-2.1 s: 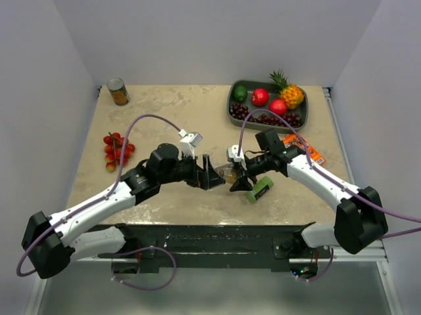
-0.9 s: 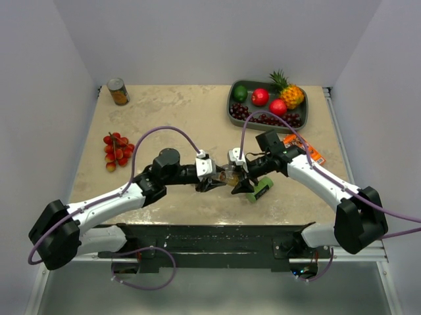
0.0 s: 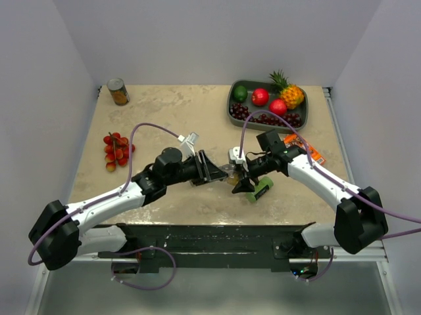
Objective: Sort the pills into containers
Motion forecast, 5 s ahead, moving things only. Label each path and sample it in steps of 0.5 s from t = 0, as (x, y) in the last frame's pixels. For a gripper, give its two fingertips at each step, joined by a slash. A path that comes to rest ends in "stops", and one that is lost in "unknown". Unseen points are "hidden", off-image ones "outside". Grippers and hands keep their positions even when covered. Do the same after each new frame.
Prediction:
clear glass pill bottle: (231, 175) (230, 174) (230, 174) (231, 174) (231, 174) (230, 174) (231, 173) (233, 152) (246, 112) (254, 101) (234, 145)
small gold bottle cap: (223, 173) (222, 173) (221, 173) (222, 173) (222, 173) hidden hidden hidden (156, 179) (156, 179) hidden
robot's left gripper: (222, 177)/(228, 175) (215, 177)/(225, 177) (215, 175)/(224, 176) (223, 175)/(227, 176) (206, 166)/(210, 167) (161, 180)/(168, 175) (148, 180)/(161, 170) (154, 172)/(170, 167) (154, 164)/(171, 166) (160, 162)/(176, 167) (168, 167)/(179, 169)
robot's right gripper: (232, 191)/(230, 179) (231, 190)/(229, 178) (231, 190)/(229, 177) (231, 189)/(229, 177) (231, 189)/(229, 177) (231, 189)/(229, 176) (231, 188)/(229, 176) (232, 182)/(231, 169) (236, 87)/(244, 76) (245, 114)/(246, 98) (226, 168)/(226, 154)

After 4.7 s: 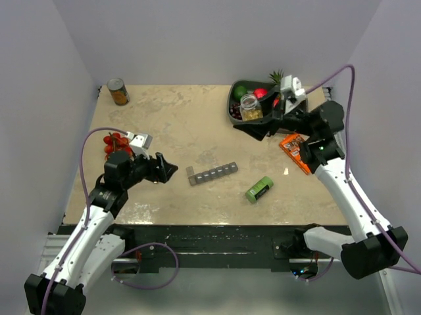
clear glass pill bottle: (251, 108) (226, 164) (222, 171) (220, 173) (220, 173) (220, 172) (220, 171) (221, 171) (220, 174) (217, 179) (210, 183)
robot's left gripper: (161, 162)/(177, 166) (170, 175)/(178, 175) (172, 172)/(175, 172) (176, 165)/(183, 164) (183, 162)/(191, 163) (190, 164)/(197, 166) (192, 170)/(193, 170) (191, 173)/(191, 173) (194, 180)/(195, 180) (188, 179)/(195, 181) (156, 141)/(176, 147)
robot's right gripper: (233, 124)/(236, 109) (223, 178)/(222, 164) (219, 188)/(218, 176) (220, 186)/(218, 174) (220, 185)/(219, 173) (221, 185)/(219, 172) (221, 184)/(220, 172) (221, 184)/(220, 172) (222, 187)/(220, 174) (221, 193)/(219, 181) (216, 195)/(213, 182)

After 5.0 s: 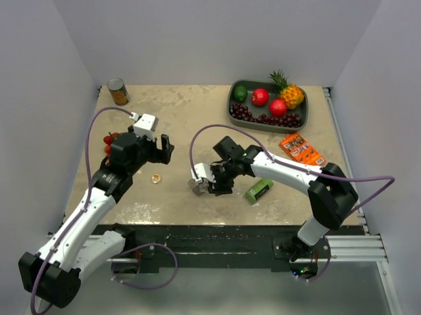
robot's left gripper: (153, 140)/(173, 146) (140, 152)/(162, 157) stops

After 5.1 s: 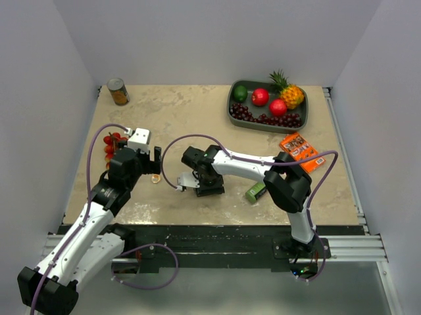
clear glass pill bottle: hidden hidden hidden hidden hidden hidden (231, 120) (258, 102) (231, 135) (217, 167) (209, 182)
robot's left gripper: (138, 151)/(160, 156) (138, 151)/(160, 156) (138, 151)/(160, 156) (138, 151)/(160, 156) (135, 150)/(157, 154) (130, 149)/(153, 152) stops
robot's right gripper: (220, 192)/(217, 180) (220, 191)/(218, 179) (220, 190)/(218, 179) (220, 190)/(217, 179) (219, 192)/(216, 180) (217, 187)/(215, 174) (230, 135)/(232, 120) (247, 116)/(248, 96) (223, 171)/(222, 159) (220, 193)/(218, 182) (218, 191)/(216, 180)

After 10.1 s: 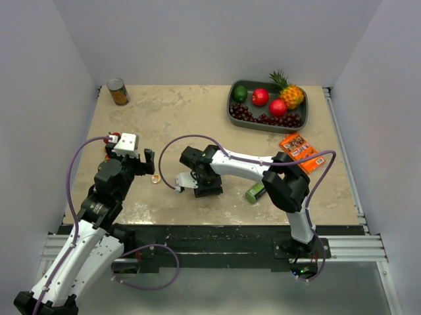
clear glass pill bottle: hidden hidden (235, 135) (238, 143) (218, 170) (211, 183) (210, 184) hidden hidden hidden hidden
robot's right gripper: (218, 192)/(216, 181) (219, 190)/(217, 179) (238, 141)/(239, 127) (225, 154)/(225, 140) (223, 182)/(222, 170) (222, 194)/(220, 183) (220, 194)/(219, 183) (220, 193)/(219, 182) stops

